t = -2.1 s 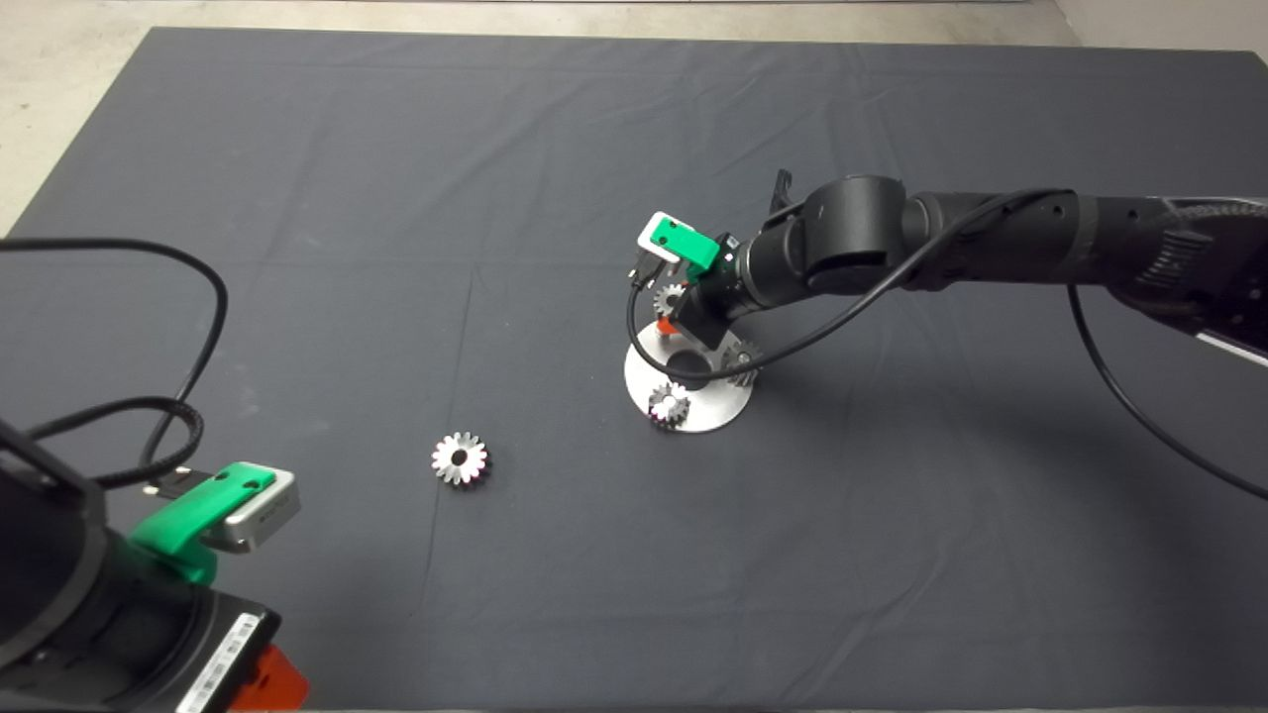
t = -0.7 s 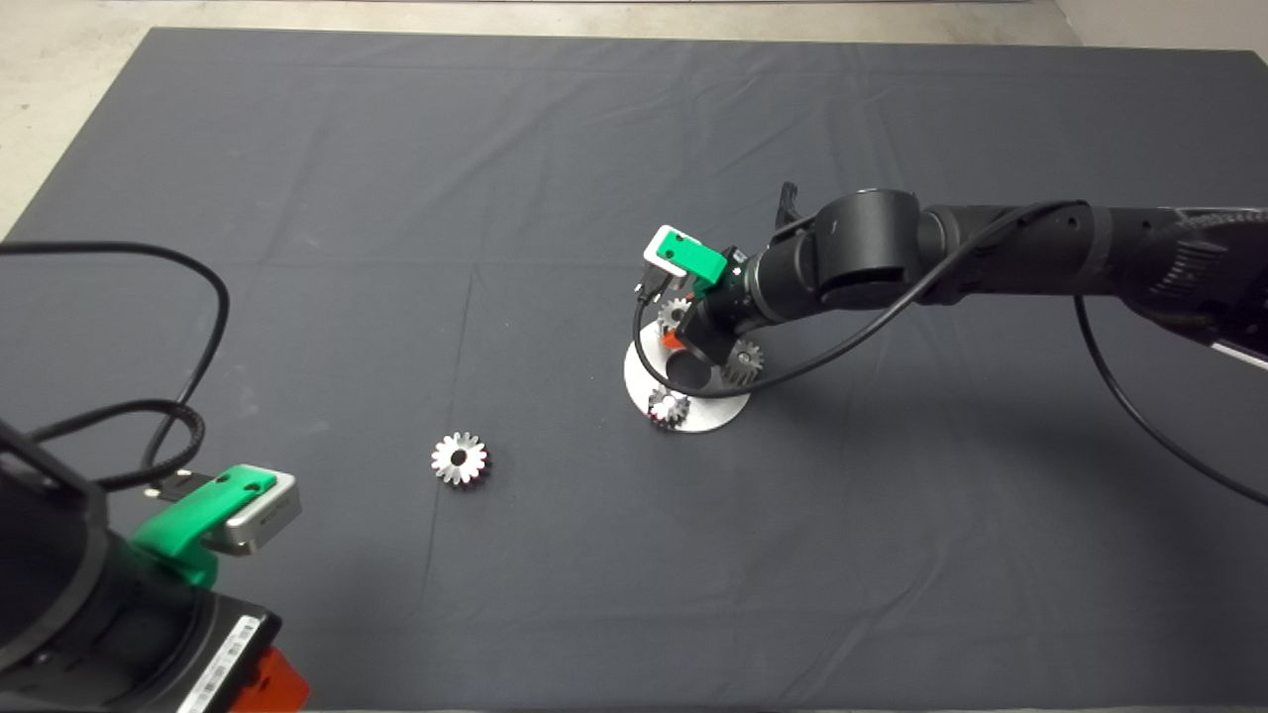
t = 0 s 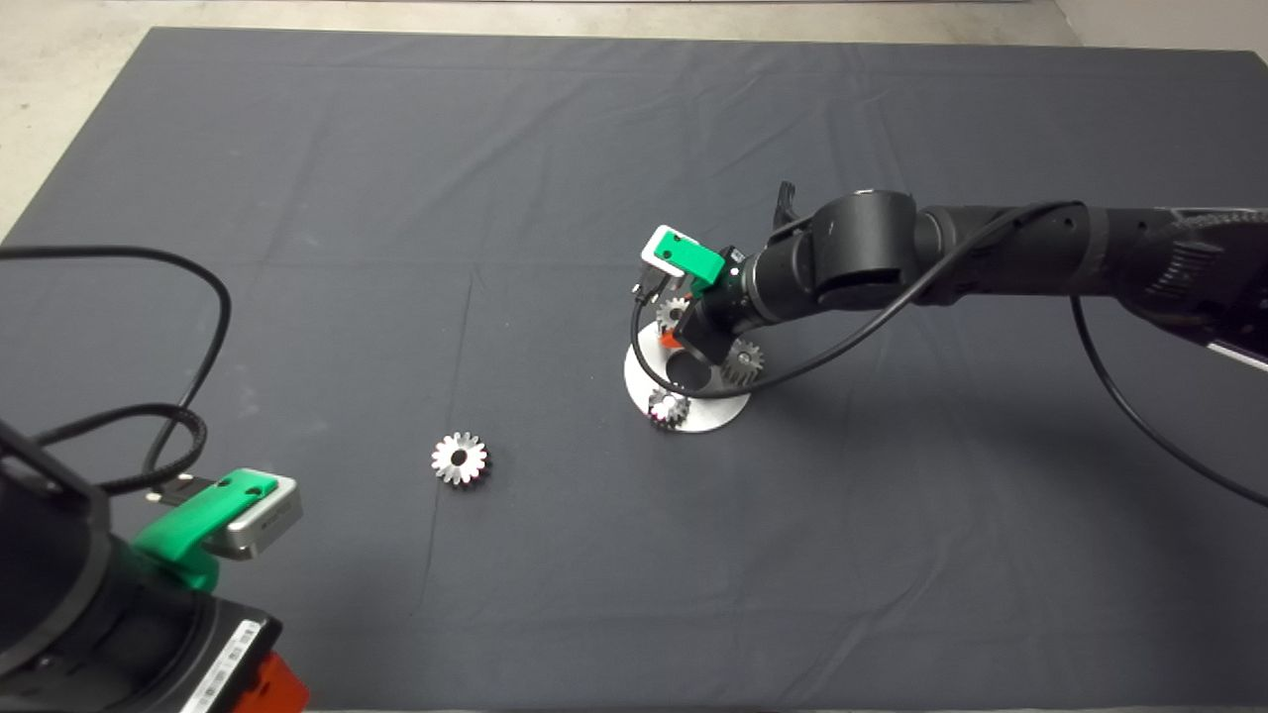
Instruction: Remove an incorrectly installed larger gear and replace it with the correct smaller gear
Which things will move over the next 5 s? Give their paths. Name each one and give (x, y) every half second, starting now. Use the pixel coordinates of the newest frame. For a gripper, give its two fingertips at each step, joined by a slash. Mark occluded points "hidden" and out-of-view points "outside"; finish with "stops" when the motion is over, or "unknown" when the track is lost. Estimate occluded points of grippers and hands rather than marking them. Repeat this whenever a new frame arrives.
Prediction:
small silver gear: (674, 313) (673, 309) (670, 304) (670, 301) (670, 301) (671, 300) (673, 295) stops
robot's right gripper: (668, 334)/(682, 311) (667, 330)/(681, 307) (664, 320)/(679, 297) (664, 319)/(679, 297) (665, 319)/(680, 297) (664, 318)/(680, 296) (665, 314)/(682, 293) (668, 305)/(685, 284) stops

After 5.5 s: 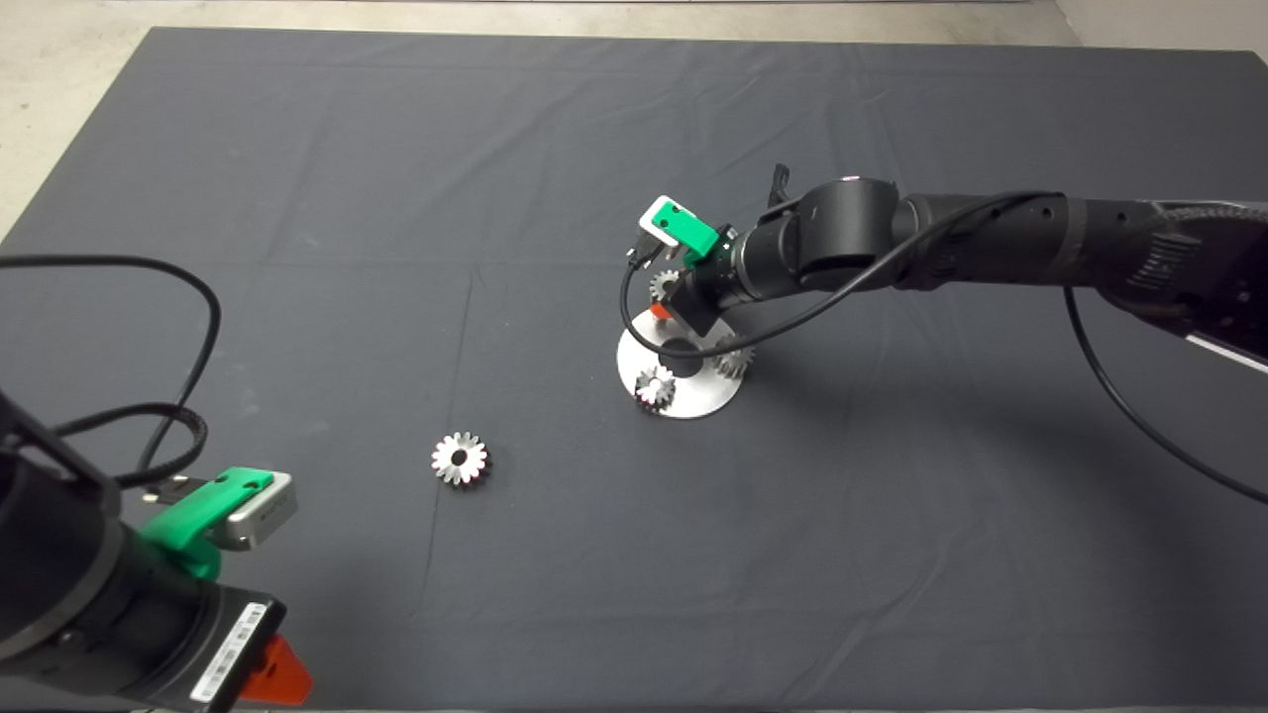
robot's left gripper: (197, 675)/(296, 691) (197, 675)/(296, 691) (197, 675)/(296, 691) (196, 678)/(295, 694) (196, 681)/(294, 698) (194, 682)/(293, 698) (194, 684)/(293, 702) (190, 694)/outside stops

